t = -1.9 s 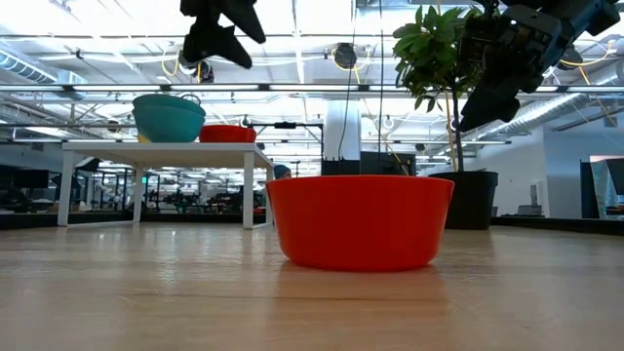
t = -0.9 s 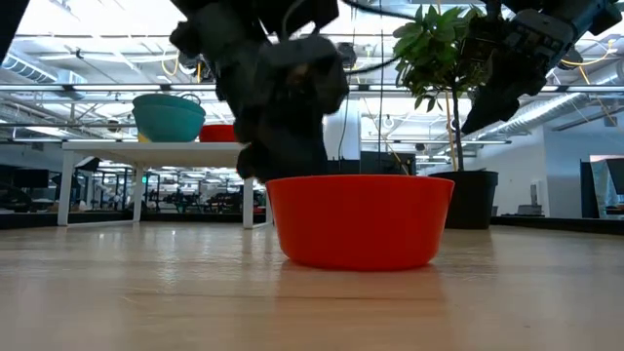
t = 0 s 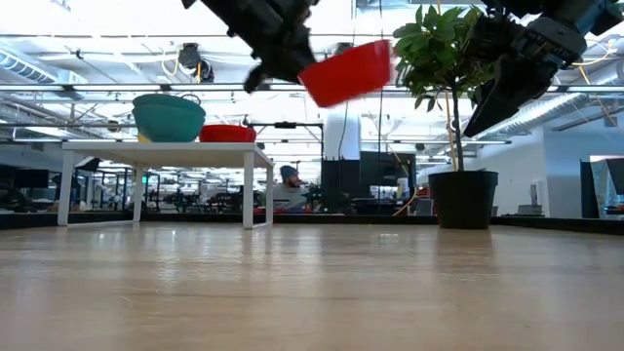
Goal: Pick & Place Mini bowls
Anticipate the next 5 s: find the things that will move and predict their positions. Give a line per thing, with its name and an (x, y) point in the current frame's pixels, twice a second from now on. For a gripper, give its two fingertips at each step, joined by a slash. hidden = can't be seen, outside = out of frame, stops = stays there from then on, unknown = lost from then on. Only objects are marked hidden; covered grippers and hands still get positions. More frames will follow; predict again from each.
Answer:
red plastic bowl: (347, 73) (309, 91) (271, 110) (233, 128) stops
teal ceramic bowl: hidden hidden hidden hidden hidden hidden hidden hidden hidden (484, 168) (413, 181)
robot's left gripper: (330, 90)/(330, 89) (237, 94)/(237, 94) (218, 112)/(218, 112) (215, 117)/(218, 117) (218, 107)/(232, 102) (261, 65)/(274, 47) (277, 17)/outside outside outside outside outside
robot's right gripper: (472, 130)/(465, 138) (461, 130)/(458, 137) (451, 130)/(451, 135) (454, 133)/(454, 138) (457, 134)/(456, 139) (534, 124)/(511, 138) outside/(587, 138) outside outside (440, 188)/(440, 189) (292, 191)/(292, 192)

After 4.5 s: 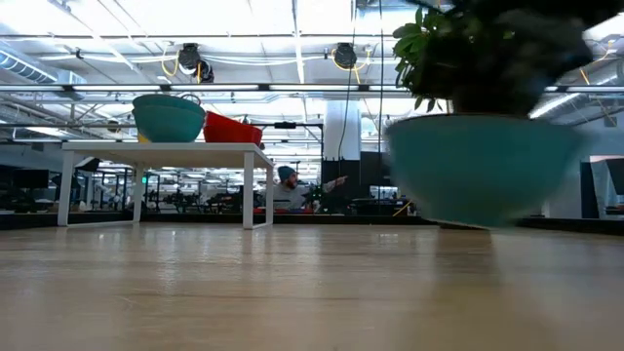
teal ceramic bowl: (484, 168) (413, 181) (342, 195) (271, 209) (271, 209) (271, 209) (271, 209) (269, 208) (260, 204) (260, 121) (216, 61)
robot's left gripper: outside outside outside outside outside (260, 57)/(268, 28) (268, 140)/(266, 133) (264, 201)/(261, 210) (259, 212)/(259, 212) (274, 123)/(274, 123) (238, 56)/(239, 55)
robot's right gripper: (440, 188)/(440, 189) (292, 191)/(292, 192) (283, 194)/(286, 197) (288, 172)/(298, 183) (357, 76)/(359, 94) outside/(450, 28) outside/(494, 10) (516, 28)/(497, 66) (515, 45)/(497, 81) (516, 52)/(497, 86) (517, 54)/(497, 87)

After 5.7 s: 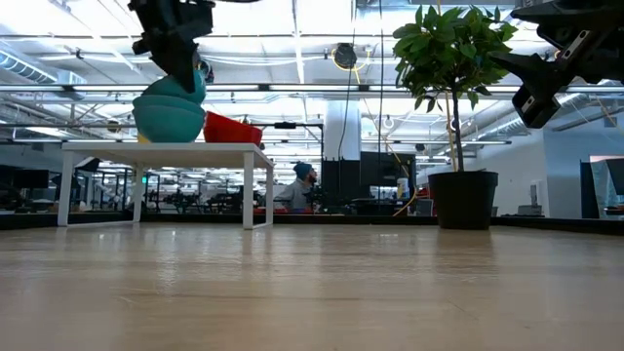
teal ceramic bowl: (174, 91) (162, 98) (164, 101) stops
robot's left gripper: (194, 90)/(196, 90) (181, 98)/(184, 98) (180, 97)/(186, 97) (211, 73)/(225, 65) (191, 5)/outside outside outside (162, 15)/outside (174, 61)/(171, 35) (175, 84)/(171, 61) (175, 95)/(172, 74)
robot's right gripper: (517, 54)/(497, 87) (517, 54)/(497, 87) (517, 54)/(497, 87) (517, 54)/(497, 87) (517, 54)/(497, 87) (517, 51)/(497, 84) (529, 4)/(505, 41) outside/(511, 26) outside/(520, 9) outside/(517, 12) (499, 32)/(488, 59)

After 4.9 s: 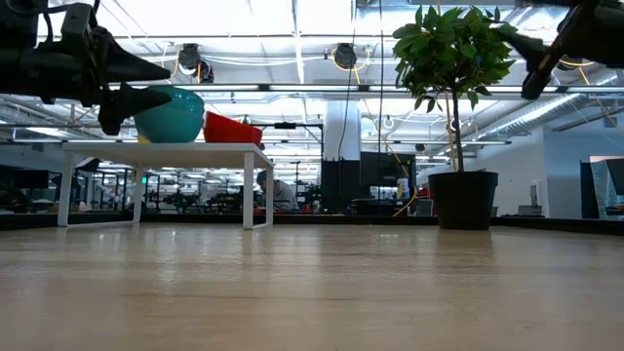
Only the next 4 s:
robot's right gripper: (508, 18)/(494, 47) (487, 57)/(481, 81) stops

